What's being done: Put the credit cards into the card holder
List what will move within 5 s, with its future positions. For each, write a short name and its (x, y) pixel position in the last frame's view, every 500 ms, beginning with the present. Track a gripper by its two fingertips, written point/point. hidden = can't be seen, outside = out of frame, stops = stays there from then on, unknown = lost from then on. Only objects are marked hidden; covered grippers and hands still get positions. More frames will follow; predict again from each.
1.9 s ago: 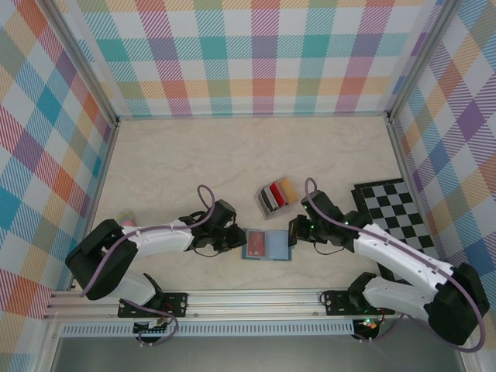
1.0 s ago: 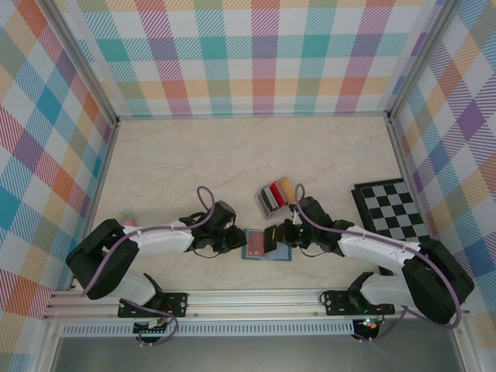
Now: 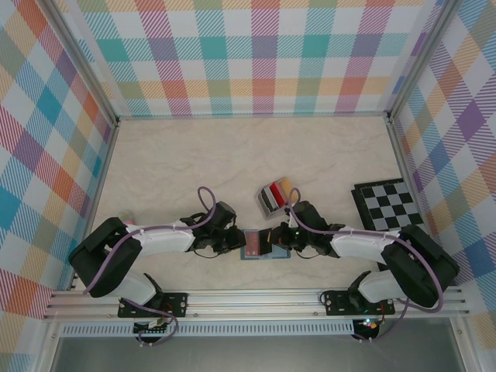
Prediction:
black credit card: (265, 242) (263, 243) (260, 244) (258, 244) (253, 245) stops
robot's left gripper: (240, 245)/(244, 244) (240, 245)/(244, 244) (240, 245)/(244, 244) (240, 245)/(244, 244) (239, 244)/(243, 243) (235, 230)/(242, 227) (229, 219)/(237, 214) (225, 221)/(232, 215) stops
robot's right gripper: (268, 240)/(269, 240) (265, 241)/(266, 242) (264, 242)/(269, 244) (260, 243)/(262, 244) (260, 240)/(267, 241) (272, 200)/(283, 199) (263, 199)/(273, 194) (264, 198)/(273, 192) (266, 196)/(275, 191) (268, 196)/(276, 191) (270, 194)/(276, 190)

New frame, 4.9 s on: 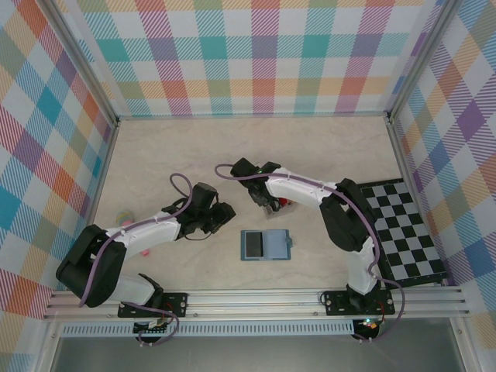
black credit card: (272, 201) (272, 201) (274, 198) (275, 194) (272, 202) (270, 200) (262, 215) (257, 236) (258, 242) stops
robot's left gripper: (225, 221)/(232, 215) (225, 221)/(233, 215) (225, 221)/(233, 215) (230, 212)/(239, 204) (253, 202)/(259, 195) (261, 199)/(262, 197) (258, 201)/(258, 201) (252, 234)/(252, 234) (255, 238)/(255, 238) stops
robot's right gripper: (269, 195)/(276, 190) (271, 193)/(275, 190) (272, 189)/(274, 188) (276, 183)/(276, 183) (277, 193)/(277, 193) (273, 190)/(274, 190) (276, 197)/(283, 202) (281, 238)/(299, 241) (285, 242)/(296, 243) (286, 242)/(292, 242) (286, 241)/(292, 242)

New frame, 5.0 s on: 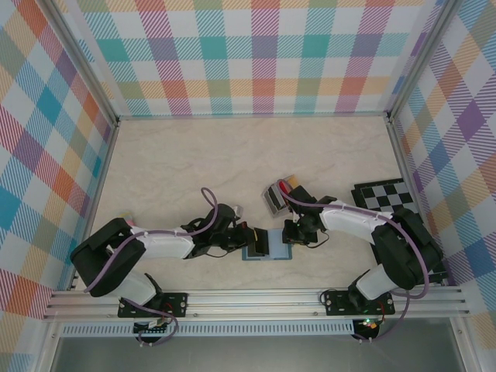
black credit card: (261, 241) (265, 241) (265, 243) (269, 243) (274, 244) stops
robot's left gripper: (256, 239)/(256, 239) (259, 240)/(259, 240) (258, 242)/(258, 242) (264, 241)/(264, 241) (269, 243)/(271, 242) (268, 243)/(274, 241) (260, 234)/(271, 231) (262, 206)/(272, 201) stops
robot's right gripper: (286, 241)/(292, 242) (286, 241)/(292, 242) (286, 241)/(292, 242) (286, 241)/(291, 242) (286, 241)/(291, 242) (287, 240)/(294, 241) (296, 216)/(308, 218) (301, 195)/(314, 196) (299, 193)/(312, 194) (295, 189)/(309, 187) (293, 187)/(306, 185)

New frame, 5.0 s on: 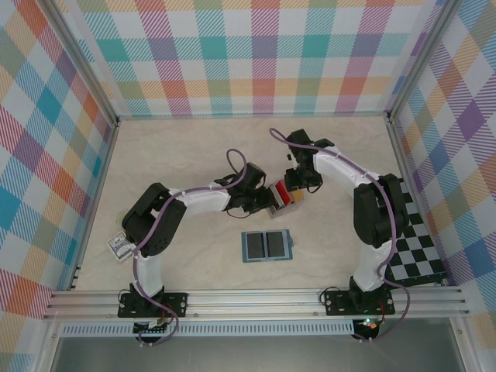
gold credit card with black stripe: (295, 190) (294, 190) (294, 189) (293, 188) (292, 187) (288, 185) (277, 184) (275, 183) (276, 182) (278, 193) (284, 219)
robot's left gripper: (265, 205)/(271, 202) (265, 205)/(271, 202) (265, 205)/(271, 202) (265, 205)/(271, 203) (261, 207)/(269, 204) (251, 198)/(262, 190) (268, 188)/(273, 182) (270, 185)/(270, 185) (270, 183)/(270, 183) (252, 203)/(261, 194) (231, 236)/(245, 229)
robot's right gripper: (293, 187)/(306, 185) (295, 185)/(306, 183) (296, 185)/(301, 184) (298, 181)/(301, 181) (293, 178)/(293, 178) (290, 180)/(290, 180) (278, 181)/(278, 181) (278, 181)/(280, 183) (278, 183)/(280, 185) (286, 191)/(286, 192) (284, 237)/(284, 237)

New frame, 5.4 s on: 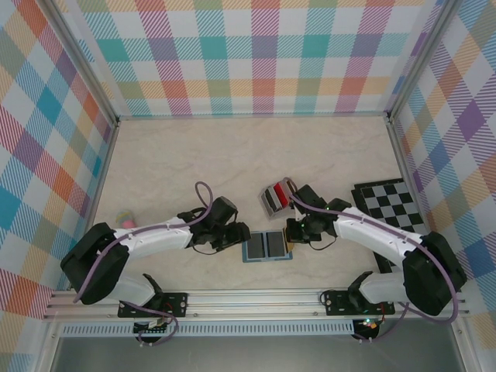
robot's right gripper: (289, 238)/(290, 238) (288, 238)/(289, 238) (285, 238)/(286, 238) (287, 236)/(288, 236) (289, 238)/(290, 238) (291, 237)/(293, 237) (289, 237)/(290, 237) (290, 237)/(291, 237) (288, 239)/(289, 239) (287, 236)/(288, 237) (278, 234)/(280, 235)

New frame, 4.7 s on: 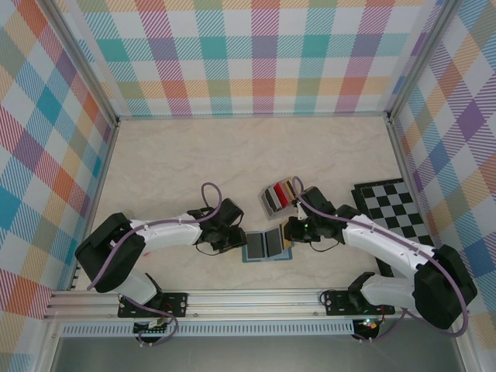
black credit card: (274, 242) (271, 242) (268, 242) (267, 243) (265, 243) (264, 243) (264, 243) (264, 243) (258, 244) stops
gold credit card with black stripe: (285, 236) (281, 235) (276, 234) (275, 234) (278, 235) (279, 236) (279, 236) (282, 234) (291, 227) (278, 236) (270, 241)
robot's left gripper: (235, 247)/(243, 244) (237, 243)/(250, 239) (252, 237)/(266, 233) (257, 239)/(268, 236) (257, 238)/(267, 236) (256, 239)/(267, 236) (256, 239)/(267, 236) (255, 239)/(268, 237) (247, 241)/(256, 239) (231, 243)/(246, 241) (235, 246)/(248, 243)
robot's right gripper: (285, 235)/(287, 235) (276, 234)/(277, 234) (274, 235)/(276, 235) (274, 234)/(275, 235) (278, 235)/(279, 236) (279, 236)/(280, 236) (280, 235)/(281, 235) (279, 235)/(281, 235) (292, 227)/(294, 228) (278, 238)/(279, 238) (272, 241)/(273, 241)

